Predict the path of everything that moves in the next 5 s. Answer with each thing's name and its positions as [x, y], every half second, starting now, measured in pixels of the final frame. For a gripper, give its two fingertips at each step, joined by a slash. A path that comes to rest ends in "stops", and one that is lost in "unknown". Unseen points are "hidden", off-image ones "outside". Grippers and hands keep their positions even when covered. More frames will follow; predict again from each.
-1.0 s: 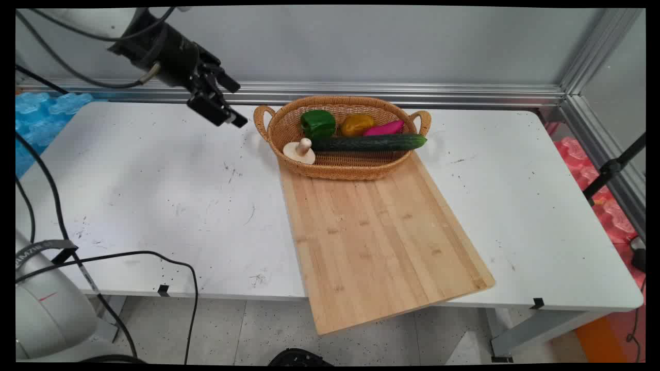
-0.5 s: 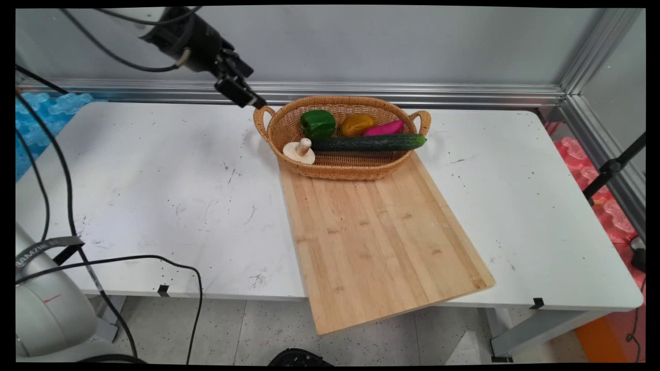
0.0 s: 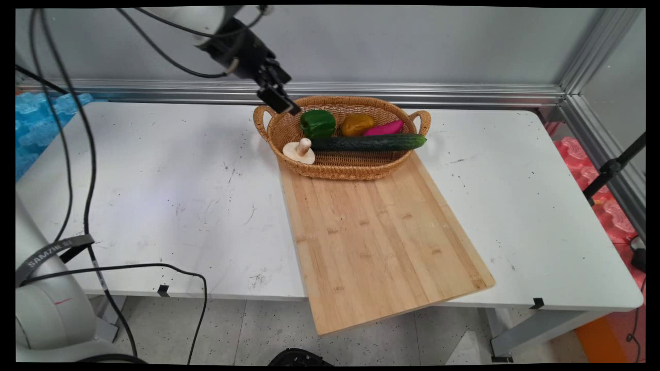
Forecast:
long green cucumber: [369, 143] [369, 143] [369, 143] [369, 143] [369, 143] [368, 141] [364, 134] [370, 115] [386, 89] [408, 66] [407, 78]
black robot gripper: [297, 111]/[288, 79] [330, 127]/[325, 96] [346, 141]/[347, 113] [357, 157]/[360, 127] [360, 160]/[363, 133] [359, 156]/[361, 134] [354, 151]/[355, 136] [362, 133]/[365, 118] [380, 110]/[386, 99] [399, 96]/[406, 84] [399, 110]/[405, 99]

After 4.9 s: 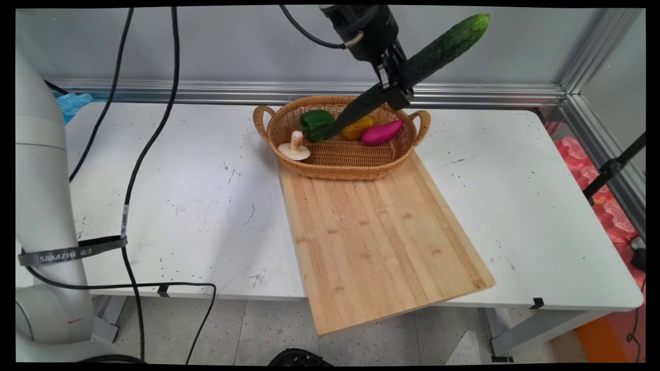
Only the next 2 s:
long green cucumber: [409, 73] [395, 111] [384, 151] [375, 182] [367, 198]
black robot gripper: [401, 105]/[407, 95] [389, 142]/[392, 129] [381, 179]/[382, 163] [373, 208]/[373, 191] [368, 222]/[368, 204]

